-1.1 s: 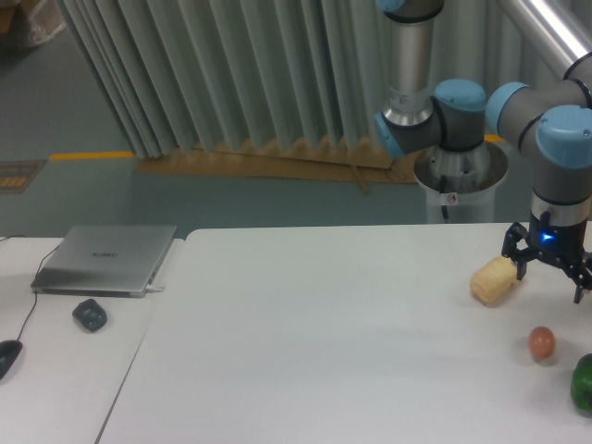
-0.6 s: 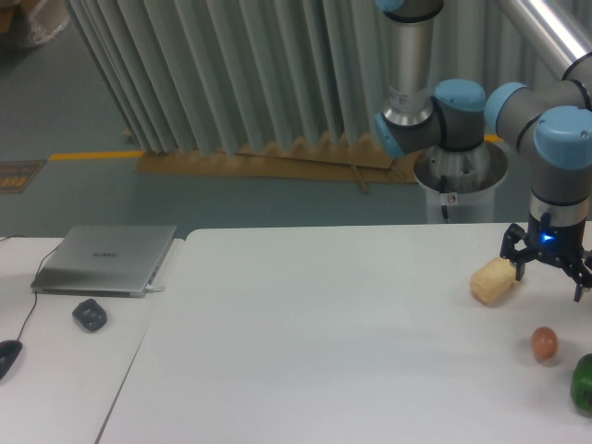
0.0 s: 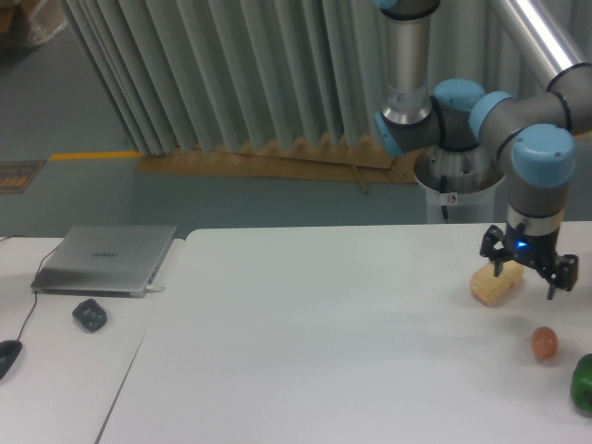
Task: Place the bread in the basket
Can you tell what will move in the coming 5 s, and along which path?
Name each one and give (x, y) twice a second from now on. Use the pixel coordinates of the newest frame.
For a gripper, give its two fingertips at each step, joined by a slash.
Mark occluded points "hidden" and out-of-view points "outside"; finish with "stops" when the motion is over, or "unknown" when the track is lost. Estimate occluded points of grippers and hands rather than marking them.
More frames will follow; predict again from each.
pale yellow bread piece: (496, 280) (496, 280) (496, 280) (496, 280) (496, 280) (499, 281) (506, 280) (526, 282) hidden hidden hidden
gripper: (553, 295)/(502, 275) (518, 301)/(477, 277) (511, 285)/(476, 259) (512, 284)/(476, 260) (516, 290)/(479, 266) (508, 285)/(491, 274) (507, 281)/(499, 276) (561, 279)/(551, 275) outside outside outside

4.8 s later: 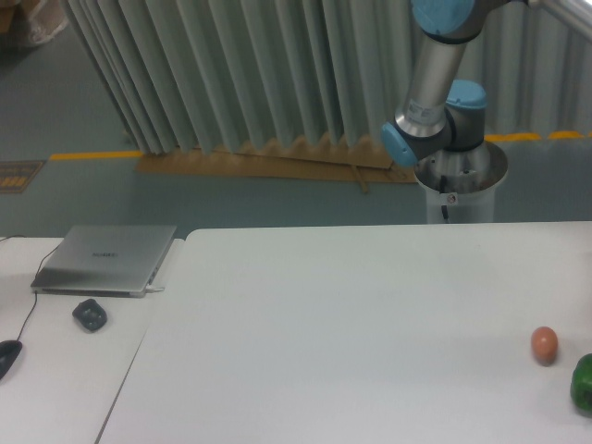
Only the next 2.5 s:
gripper: outside outside outside outside outside (570, 290)/(520, 263)

